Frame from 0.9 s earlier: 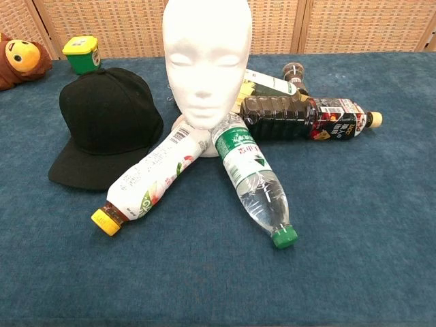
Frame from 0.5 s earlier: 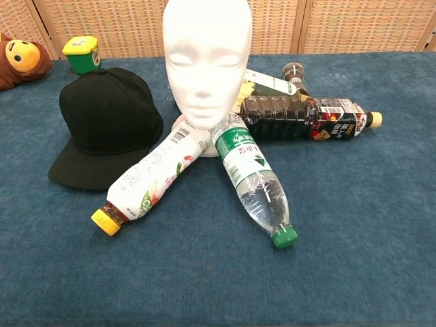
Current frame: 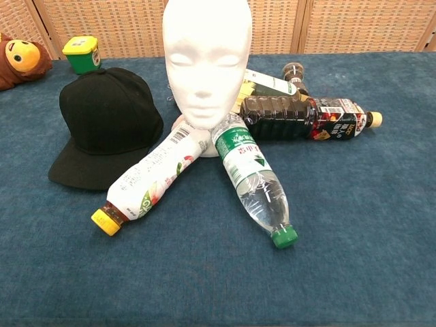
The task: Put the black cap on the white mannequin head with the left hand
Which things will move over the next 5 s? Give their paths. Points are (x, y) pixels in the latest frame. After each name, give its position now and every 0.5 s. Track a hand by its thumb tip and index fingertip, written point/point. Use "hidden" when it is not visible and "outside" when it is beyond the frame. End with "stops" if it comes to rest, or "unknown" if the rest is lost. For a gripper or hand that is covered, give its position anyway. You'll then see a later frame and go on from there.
black baseball cap: (107, 128) (107, 128) (107, 128) (107, 128) (107, 128) (107, 128) (108, 126) (114, 114) (127, 86) (136, 74) (123, 69)
left robot hand: outside outside outside (32, 166)/(5, 146) (58, 183)/(35, 164) (75, 189)/(55, 171) (81, 187)/(61, 171) (89, 169)/(71, 155) (107, 126)/(92, 112) (117, 100)/(107, 86) (115, 76)/(108, 62)

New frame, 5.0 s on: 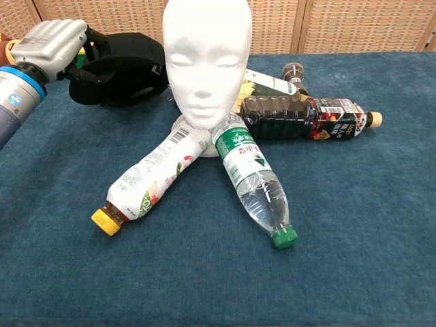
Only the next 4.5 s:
black baseball cap: (121, 69) (100, 41) (133, 0) (191, 0) (214, 0) (210, 0) (198, 11) (196, 13) stops
left robot hand: (114, 74)/(107, 59) (81, 3)/(74, 0) outside outside outside outside outside (178, 11)/(163, 0) (145, 27)/(127, 0) outside

